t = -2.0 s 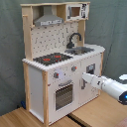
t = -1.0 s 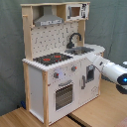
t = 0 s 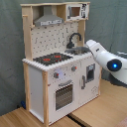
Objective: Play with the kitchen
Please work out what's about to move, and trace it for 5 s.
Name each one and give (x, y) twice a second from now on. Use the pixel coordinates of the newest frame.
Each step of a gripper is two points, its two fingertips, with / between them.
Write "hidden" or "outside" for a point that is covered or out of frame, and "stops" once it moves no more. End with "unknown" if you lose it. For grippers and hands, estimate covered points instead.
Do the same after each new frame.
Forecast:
white robot gripper: (87, 43)/(91, 41) (84, 38)/(89, 36) (82, 34)/(87, 32) (82, 31)/(87, 31) (83, 31)/(88, 31) (82, 35)/(87, 34) (80, 38)/(85, 37) (82, 44)/(85, 42) (83, 50)/(84, 46) (81, 50)/(83, 47) (80, 50)/(81, 47)

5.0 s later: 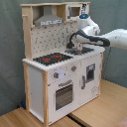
small steel pot: (79, 53) (79, 53) (79, 53) (79, 53) (79, 53) (77, 52) (74, 49) (71, 46) (67, 46) (63, 47) (60, 48)
white robot gripper: (80, 50)/(81, 47) (79, 54)/(80, 50) (78, 55)/(79, 52) (78, 55)/(79, 52) (78, 56)/(78, 54) (77, 54)/(78, 53) (75, 51)/(76, 50) (73, 48)/(74, 47) (70, 48)/(70, 47) (65, 49)/(66, 48) (62, 51)/(63, 50)

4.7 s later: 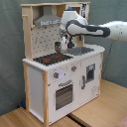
small steel pot: (62, 47) (58, 49) (55, 50) (52, 52) (49, 54) (48, 56) stops
white robot gripper: (64, 49)/(65, 48) (61, 51)/(62, 50) (58, 53)/(59, 52) (56, 55)/(56, 54) (54, 57)/(55, 56) (53, 59)/(53, 57) (54, 56)/(52, 53) (55, 52)/(53, 49) (57, 51)/(55, 48) (59, 50)/(57, 47) (62, 49)/(60, 46)

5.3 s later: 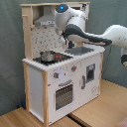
white robot gripper: (65, 48)/(62, 45) (67, 48)/(64, 45) (67, 47)/(64, 43) (62, 38)/(64, 35) (55, 27)/(61, 23) (53, 28)/(59, 24) (50, 29)/(55, 25) (44, 38)/(48, 34) (38, 45)/(42, 40) (33, 53)/(36, 49) (29, 61)/(32, 56)

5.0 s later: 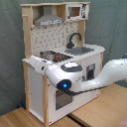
white robot gripper: (29, 61)/(32, 56) (28, 68)/(30, 64) (29, 70)/(31, 66) (32, 73)/(33, 69) (35, 74)/(37, 70) (39, 75)/(41, 71) (43, 76)/(45, 72) (47, 76)/(49, 72) (51, 77)/(53, 73) (55, 78)/(57, 74) (58, 82)/(61, 78)

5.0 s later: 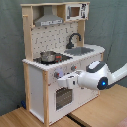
white robot gripper: (58, 82)/(61, 78) (60, 80)/(63, 77) (62, 80)/(65, 76) (63, 80)/(67, 76) (65, 79)/(69, 75) (67, 78)/(70, 75) (70, 77)/(73, 73) (73, 76)/(75, 72) (74, 74)/(76, 71) (74, 72)/(76, 69) (74, 70)/(76, 67)

